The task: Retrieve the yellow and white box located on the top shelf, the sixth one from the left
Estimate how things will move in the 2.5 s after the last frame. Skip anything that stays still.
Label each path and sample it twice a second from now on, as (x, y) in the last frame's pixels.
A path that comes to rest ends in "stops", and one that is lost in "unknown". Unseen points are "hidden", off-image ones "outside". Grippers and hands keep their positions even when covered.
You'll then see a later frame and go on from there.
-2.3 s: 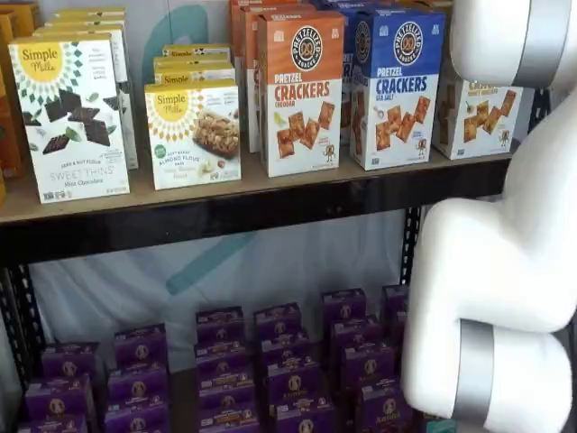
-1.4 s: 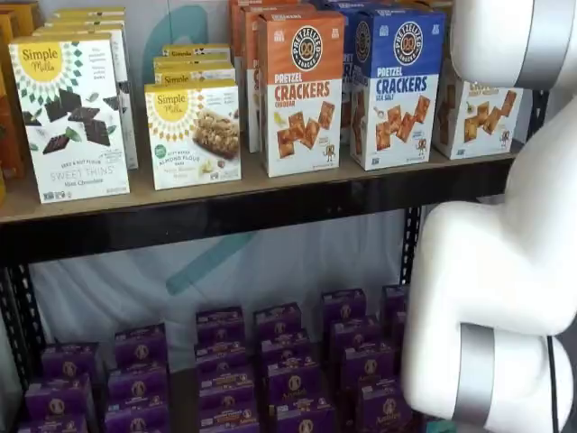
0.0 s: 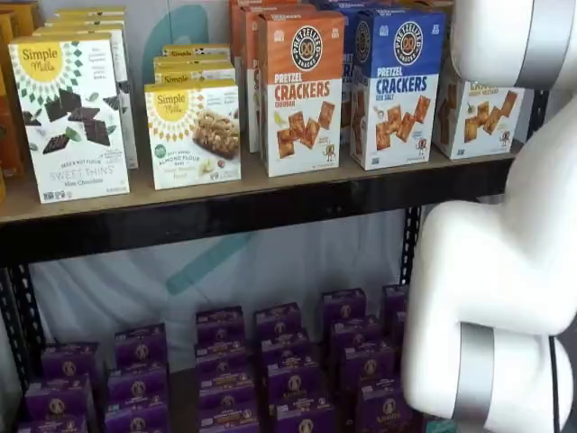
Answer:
yellow and white pretzel cracker box: (482, 80) (486, 82) (496, 86) (498, 94) (499, 112) (495, 126)

